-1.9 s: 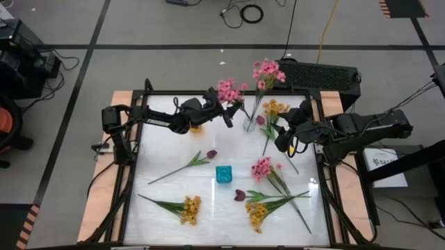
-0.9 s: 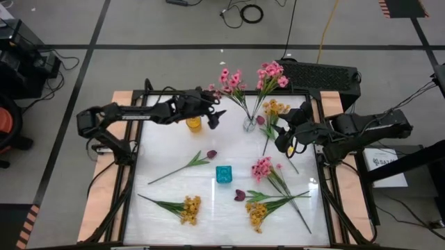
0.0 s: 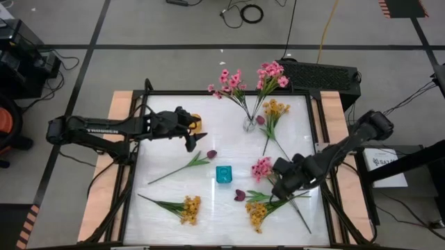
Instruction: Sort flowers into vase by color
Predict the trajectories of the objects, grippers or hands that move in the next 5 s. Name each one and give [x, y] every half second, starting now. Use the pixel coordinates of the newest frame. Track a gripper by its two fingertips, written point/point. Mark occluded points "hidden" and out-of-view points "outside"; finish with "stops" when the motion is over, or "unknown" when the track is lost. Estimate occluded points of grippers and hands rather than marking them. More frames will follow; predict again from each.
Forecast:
pink flower bunch: [234, 92] [234, 92] [234, 92] [234, 92] [234, 92] [234, 92] [234, 92] [234, 92] [234, 92] [234, 93] [234, 102]
pink flower bunch: [275, 184] [275, 184] [278, 185] [277, 177] [276, 148] [284, 108] [275, 100] [272, 101] [264, 104] [256, 106] [249, 107]
robot's left gripper: [201, 120]/[207, 134] [202, 119]/[208, 133] [202, 121]/[208, 135] [203, 121]/[208, 135] [203, 120]/[209, 134] [209, 118]/[215, 133] [213, 121]/[218, 135] stops
robot's right gripper: [279, 183]/[285, 175] [275, 184]/[283, 174] [276, 183]/[282, 177] [276, 175]/[277, 175] [274, 137]/[275, 137] [278, 105]/[278, 105] [269, 87]/[269, 87] [265, 93]/[265, 92] [261, 98]/[261, 98] [253, 99]/[253, 99] [246, 102]/[247, 102]

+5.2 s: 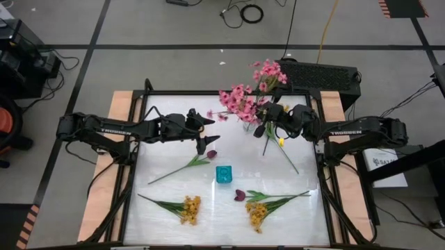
purple tulip: [275, 140] [275, 140] [275, 140] [275, 140] [275, 140] [275, 140] [275, 140] [275, 140] [277, 142] [279, 152] [274, 172]
robot's right gripper: [246, 103]/[246, 103] [247, 103]/[248, 103] [248, 105]/[253, 98] [257, 111]/[264, 101] [269, 116]/[277, 104] [279, 125]/[290, 119] [274, 137]/[283, 132] [274, 144]/[281, 139] [279, 145]/[280, 144] [285, 155]/[285, 155] [277, 176]/[277, 176]

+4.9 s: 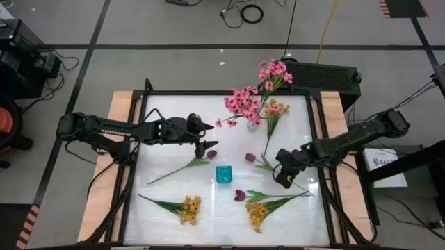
pink flower bunch: [270, 84] [270, 84] [270, 84] [270, 84] [270, 84] [270, 84] [270, 84] [271, 84] [272, 85] [281, 97] [281, 98]
yellow flower bunch: [273, 121] [273, 121] [273, 121] [273, 121] [272, 120] [278, 115] [291, 105] [302, 94] [310, 83] [316, 76] [309, 82]
robot's right gripper: [280, 176]/[280, 176] [277, 179]/[280, 174] [269, 149]/[276, 146] [268, 131]/[276, 130] [269, 130]/[275, 129] [276, 126]/[276, 126] [286, 119]/[286, 119] [298, 111]/[298, 111] [302, 103]/[302, 103] [312, 98]/[313, 97] [308, 102]/[308, 102]

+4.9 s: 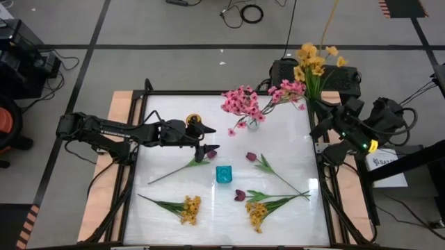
yellow flower bunch: [313, 78] [293, 98] [277, 120] [282, 108] [298, 74] [277, 93] [220, 123] [211, 130] [203, 137] [195, 144] [196, 140]
robot's left gripper: [216, 131]/[219, 146] [216, 131]/[219, 146] [216, 131]/[219, 146] [216, 131]/[220, 145] [216, 130]/[219, 145] [218, 130]/[221, 145] [220, 140]/[218, 159] [213, 140]/[209, 159] [212, 141]/[208, 160] [211, 147]/[210, 155] [209, 146]/[209, 147]
robot's right gripper: [310, 100]/[310, 100] [297, 114]/[297, 113] [286, 129]/[286, 129] [287, 120]/[287, 119] [304, 92]/[305, 92] [283, 110]/[283, 109] [232, 137]/[232, 137] [215, 152]/[215, 151] [211, 157]/[211, 156] [211, 155]/[211, 155] [214, 154]/[218, 147]

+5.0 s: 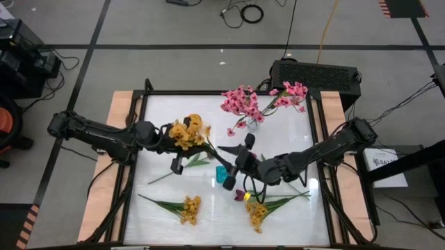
yellow flower bunch: [196, 140] [177, 101] [177, 99] [177, 97] [183, 99] stops
robot's left gripper: [209, 146]/[209, 147] [188, 106]/[189, 107] [182, 98]/[182, 99] [182, 100]/[183, 101] [186, 102]/[187, 103] [184, 102]/[191, 110] [175, 105]/[183, 115] [175, 132]/[176, 142] [179, 155]/[177, 167] [182, 172]/[178, 184] [181, 186]/[177, 199]
robot's right gripper: [214, 154]/[218, 147] [235, 153]/[241, 139] [240, 150]/[245, 137] [240, 150]/[245, 138] [240, 150]/[245, 138] [240, 150]/[245, 138] [241, 152]/[245, 139] [256, 179]/[257, 167] [281, 206]/[281, 194] [281, 213]/[280, 201] [274, 214]/[272, 204]

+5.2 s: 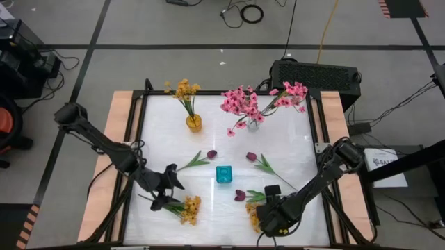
yellow flower bunch: [268, 210] [267, 208] [250, 197] [227, 166] [216, 151] [211, 149] [209, 148] [207, 147] [202, 133] [193, 99] [195, 97]
robot's left gripper: [184, 189]/[180, 202] [192, 185]/[188, 198] [195, 180]/[192, 195] [200, 168]/[198, 183] [204, 150]/[204, 165] [207, 141]/[209, 160] [215, 145]/[215, 162] [215, 151]/[215, 157] [203, 143]/[203, 145] [197, 106]/[198, 107] [202, 101]/[202, 102]
robot's right gripper: [272, 213]/[270, 205] [270, 210]/[270, 209] [249, 199]/[249, 199] [221, 167]/[221, 166] [212, 153]/[212, 153] [207, 150]/[207, 150] [207, 150]/[208, 150] [208, 150]/[208, 150] [211, 155]/[213, 145] [213, 157]/[217, 142] [214, 157]/[217, 142]

